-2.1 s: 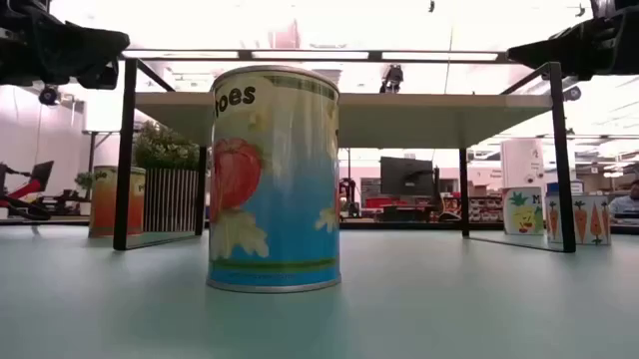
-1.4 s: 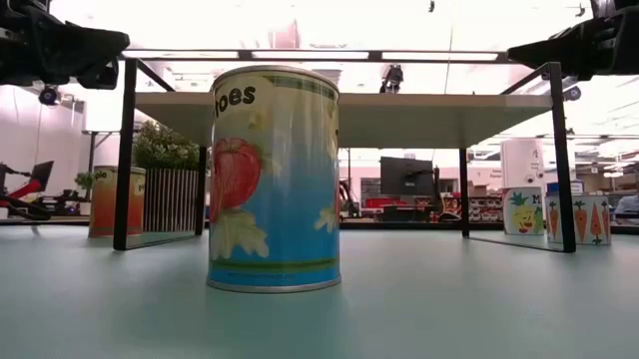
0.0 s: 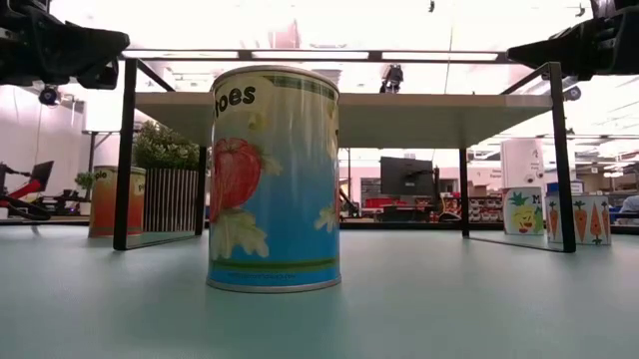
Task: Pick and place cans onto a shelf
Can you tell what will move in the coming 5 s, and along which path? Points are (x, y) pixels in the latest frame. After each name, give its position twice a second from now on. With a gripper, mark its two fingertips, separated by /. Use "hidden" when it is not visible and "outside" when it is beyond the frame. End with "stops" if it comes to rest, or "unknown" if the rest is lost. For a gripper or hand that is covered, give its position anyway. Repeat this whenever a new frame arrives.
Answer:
left gripper: (129, 39)/(127, 43) (129, 39)/(127, 43) (129, 39)/(127, 43) (129, 39)/(127, 43) (129, 39)/(127, 43) (122, 16)/(120, 18) outside outside outside outside outside
right gripper: (507, 52)/(509, 56) (507, 52)/(509, 56) (507, 52)/(509, 56) (507, 52)/(509, 56) (507, 52)/(509, 56) (507, 39)/(509, 44) (510, 16)/(512, 19) (503, 1)/(506, 3) (493, 2)/(494, 8) (495, 18)/(497, 23) (488, 67)/(494, 70)

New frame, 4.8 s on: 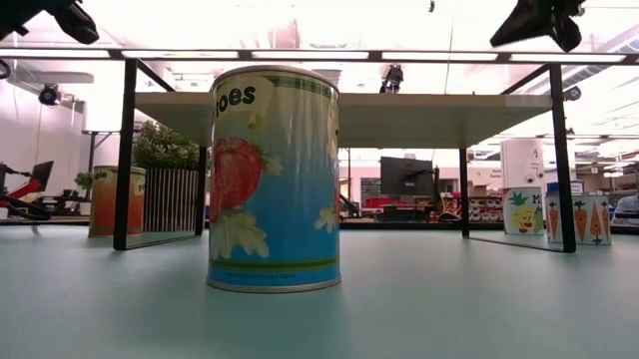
mixed fruit can with cartoon pineapple: (523, 210) (523, 210) (523, 210) (523, 210) (523, 210) (523, 210) (523, 210) (522, 209) (521, 208) (480, 151) (429, 81)
right gripper: (490, 41)/(494, 45) (484, 106)/(493, 108) (489, 135)/(509, 132) (485, 156)/(510, 155) (482, 174)/(514, 172) (488, 184)/(521, 178) (498, 192)/(529, 182) (502, 196)/(529, 185) (505, 201)/(529, 189) (477, 142)/(496, 136) (441, 67)/(455, 69)

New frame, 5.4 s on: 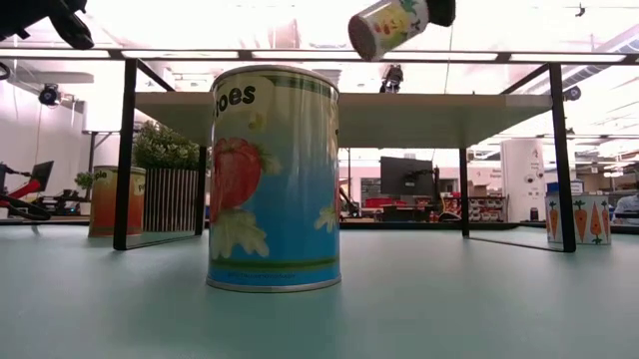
mixed fruit can with cartoon pineapple: (388, 25) (396, 67) (394, 71) (398, 71) (398, 71) (376, 70) (344, 68) (329, 66) (329, 66) (326, 66) (310, 60)
right gripper: (411, 8)/(421, 15) (398, 46)/(414, 47) (384, 43)/(404, 52) (398, 35)/(402, 39) (398, 40)/(403, 44) (377, 42)/(383, 46) (348, 27)/(352, 31) (354, 18)/(357, 23) (380, 55)/(384, 61) (353, 76)/(357, 82) (337, 84)/(341, 89)

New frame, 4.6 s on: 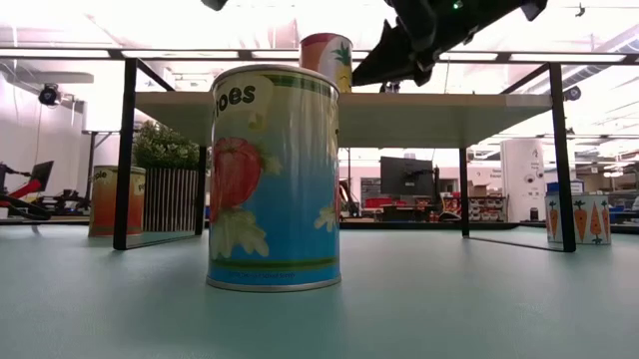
mixed fruit can with cartoon pineapple: (326, 66) (306, 59) (306, 59) (306, 59) (306, 59) (306, 59) (304, 59) stops
right gripper: (346, 79)/(350, 85) (334, 85)/(338, 90) (363, 58)/(367, 64) (392, 32)/(395, 38) (413, 15)/(415, 21) (412, 18)/(414, 24) (412, 19)/(414, 25) (412, 20)/(414, 26) (412, 21)/(414, 28) stops

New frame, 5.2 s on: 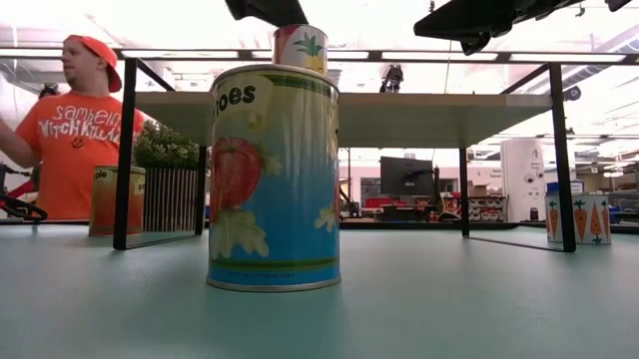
mixed fruit can with cartoon pineapple: (300, 60) (281, 59) (278, 59) (268, 60) (238, 55) (220, 54) (205, 52) (199, 50) stops
left gripper: (309, 25)/(303, 29) (279, 25)/(273, 31) (297, 13)/(292, 18) (287, 25)/(281, 30) (256, 19)/(250, 24) (237, 19)/(231, 24) (222, 14)/(216, 19) (217, 11)/(211, 16) (215, 8)/(209, 12) outside outside

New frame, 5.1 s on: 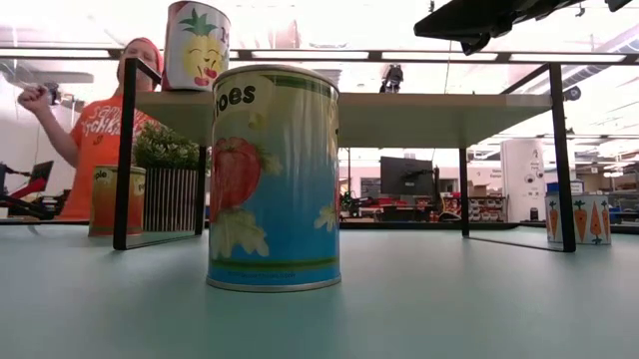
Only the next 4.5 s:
left gripper: outside outside (174, 7)/(170, 12) (174, 9)/(171, 14) (176, 13)/(172, 18) (178, 16)/(174, 21) (179, 19)/(175, 24) (192, 16)/(187, 20) (208, 10)/(203, 15) (224, 5)/(219, 10)

